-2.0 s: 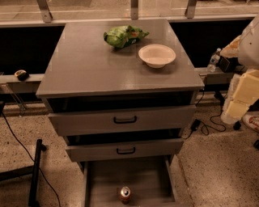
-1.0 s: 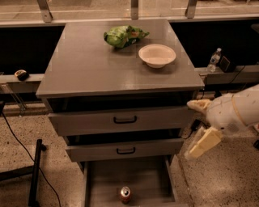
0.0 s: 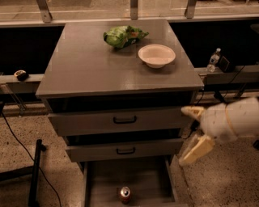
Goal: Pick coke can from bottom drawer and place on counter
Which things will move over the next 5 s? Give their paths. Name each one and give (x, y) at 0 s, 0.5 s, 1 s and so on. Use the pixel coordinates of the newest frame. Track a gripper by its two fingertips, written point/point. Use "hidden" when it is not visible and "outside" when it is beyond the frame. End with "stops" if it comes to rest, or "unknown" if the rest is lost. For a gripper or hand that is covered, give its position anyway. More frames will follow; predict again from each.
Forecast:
robot gripper: (182, 110)/(181, 163) (173, 129)/(173, 179) (163, 148)/(164, 195) (159, 159)/(159, 204) (156, 167)/(157, 205) (152, 170)/(151, 205) (145, 169)/(140, 205) (141, 169)/(131, 205) (136, 168)/(126, 203) (126, 173)/(120, 200) (122, 177)/(118, 197)

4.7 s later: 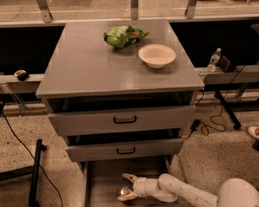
red coke can: (125, 195) (126, 193) (126, 192) (127, 189) (129, 185) (132, 184) (134, 182) (135, 176) (135, 172) (136, 172) (129, 163)
robot gripper: (123, 175)/(118, 199) (122, 177)/(118, 196) (121, 180)/(118, 194) (121, 180)/(119, 192) (123, 177)/(121, 189) (126, 176)/(124, 189) (129, 174)/(127, 189) (129, 167)/(129, 183) (128, 163)/(129, 181) (129, 162)/(132, 181) (122, 153)/(125, 172)

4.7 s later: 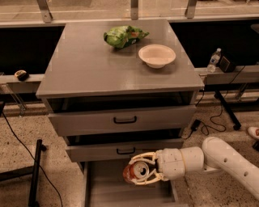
red coke can: (136, 172) (126, 158) (120, 150) (115, 144) (98, 120) (97, 96) (102, 81) (105, 72) (98, 65) stops
robot gripper: (129, 163)/(132, 181) (118, 148)/(121, 167) (109, 139)/(113, 158) (103, 132)/(107, 151) (81, 106)/(85, 124) (79, 77)/(80, 93) (87, 60)/(86, 73) (94, 49)/(90, 60) (89, 42)/(83, 51) (88, 42)/(82, 53) (97, 37)/(81, 59)

